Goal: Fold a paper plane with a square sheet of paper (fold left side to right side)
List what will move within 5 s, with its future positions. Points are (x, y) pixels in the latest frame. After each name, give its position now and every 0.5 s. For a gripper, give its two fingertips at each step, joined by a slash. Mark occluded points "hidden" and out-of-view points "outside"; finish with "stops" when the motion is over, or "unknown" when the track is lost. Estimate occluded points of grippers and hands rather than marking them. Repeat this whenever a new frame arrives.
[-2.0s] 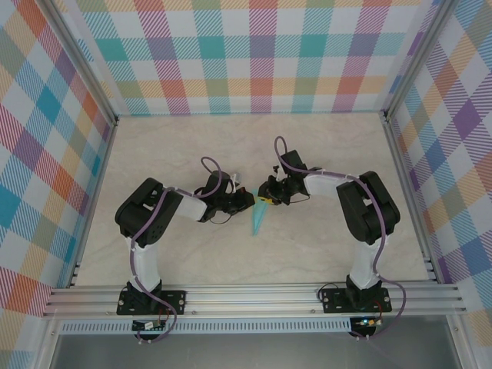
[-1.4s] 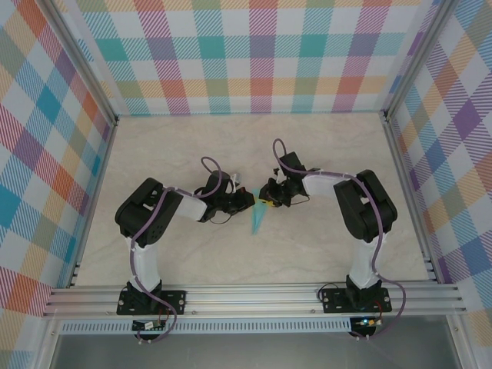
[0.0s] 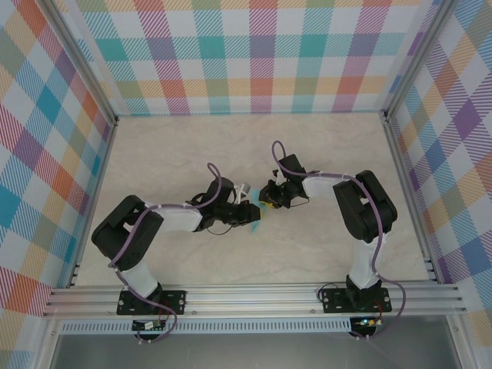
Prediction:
robot's left gripper: (261, 218)/(263, 217) (260, 222)/(261, 221) (260, 225)/(262, 225) (260, 226)/(260, 226) (257, 227)/(257, 227) stops
robot's right gripper: (260, 201)/(263, 203) (260, 201)/(263, 203) (260, 201)/(263, 203) (261, 201)/(264, 203) (261, 202)/(264, 203) (257, 209)/(257, 209) (256, 212)/(256, 212) (265, 199)/(265, 199) (272, 187)/(272, 187) (271, 179)/(272, 179) (259, 200)/(259, 200)

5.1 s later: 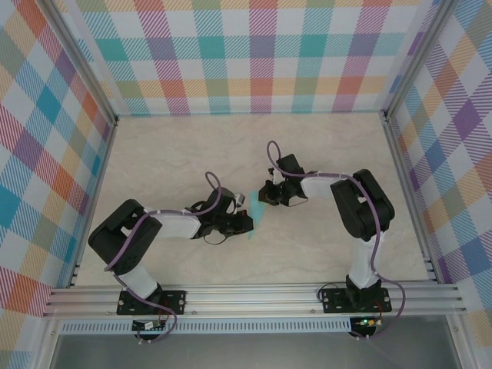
robot's left gripper: (254, 227)/(254, 227) (259, 227)/(259, 227) (256, 232)/(256, 232) (255, 231)/(255, 231) (254, 231)/(254, 231) (250, 230)/(250, 230) (241, 236)/(241, 236) (249, 215)/(249, 215) (248, 225)/(248, 225) stops
robot's right gripper: (259, 200)/(260, 200) (260, 200)/(260, 200) (261, 199)/(262, 200) (261, 199)/(262, 199) (261, 199)/(262, 199) (262, 199)/(262, 199) (262, 199)/(262, 199) (262, 199)/(262, 199) (262, 199)/(262, 199) (258, 206)/(258, 206) (251, 220)/(251, 220)

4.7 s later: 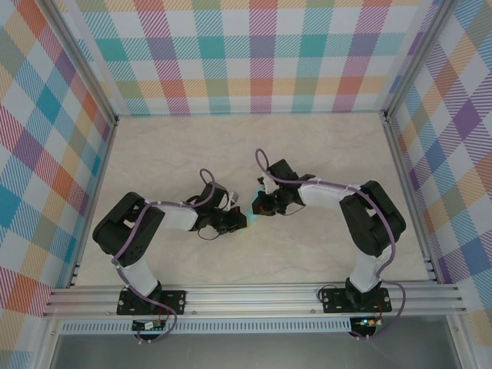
turquoise paper plane: (256, 208) (256, 208) (256, 208) (257, 208) (258, 206) (260, 204) (261, 203) (269, 195) stops
robot's left gripper: (247, 225)/(247, 225) (247, 225)/(247, 225) (247, 225)/(247, 225) (247, 225)/(247, 225) (247, 224)/(247, 224) (246, 224)/(246, 224) (241, 227)/(241, 227) (235, 233)/(235, 233) (221, 214)/(226, 213) (212, 208)/(219, 207) (209, 207)/(217, 207)
robot's right gripper: (254, 212)/(254, 212) (250, 219)/(251, 219) (251, 218)/(251, 218) (258, 214)/(258, 214) (267, 207)/(267, 207) (277, 198)/(277, 199) (281, 196)/(281, 196) (285, 184)/(290, 187) (284, 174)/(301, 180) (259, 185)/(285, 189) (273, 197)/(291, 199)

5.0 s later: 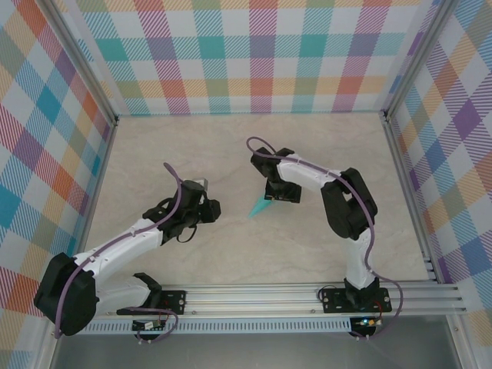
turquoise paper plane: (271, 193) (271, 194) (271, 195) (256, 214) (268, 224) (268, 224) (267, 224) (266, 224) (267, 219) (268, 166) (267, 159)
robot's left gripper: (208, 207)/(216, 207) (206, 210)/(215, 210) (206, 211)/(214, 211) (202, 209)/(211, 208) (200, 208)/(211, 208) (195, 203)/(217, 200) (195, 203)/(217, 200) (194, 202)/(217, 200) (194, 203)/(217, 200) stops
robot's right gripper: (276, 198)/(293, 200) (279, 199)/(289, 200) (281, 194)/(281, 194) (265, 208)/(265, 208) (268, 208)/(281, 206) (266, 238)/(284, 234) (264, 237)/(278, 234) (263, 235)/(271, 232) (268, 228)/(269, 228) (269, 163)/(269, 163) (264, 172)/(265, 172)

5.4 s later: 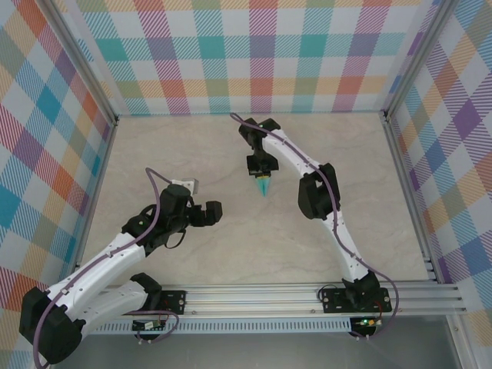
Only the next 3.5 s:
robot's left gripper: (191, 207)/(217, 206) (192, 207)/(218, 207) (192, 205)/(219, 205) (181, 192)/(209, 189) (137, 194)/(165, 183) (148, 194)/(175, 188) (153, 186)/(179, 182) (153, 185)/(179, 182)
robot's right gripper: (262, 177)/(263, 177) (262, 182)/(264, 181) (259, 182)/(266, 181) (269, 169)/(293, 166) (336, 188)/(364, 194) (332, 180)/(359, 184) (330, 175)/(356, 178) (328, 176)/(354, 178)

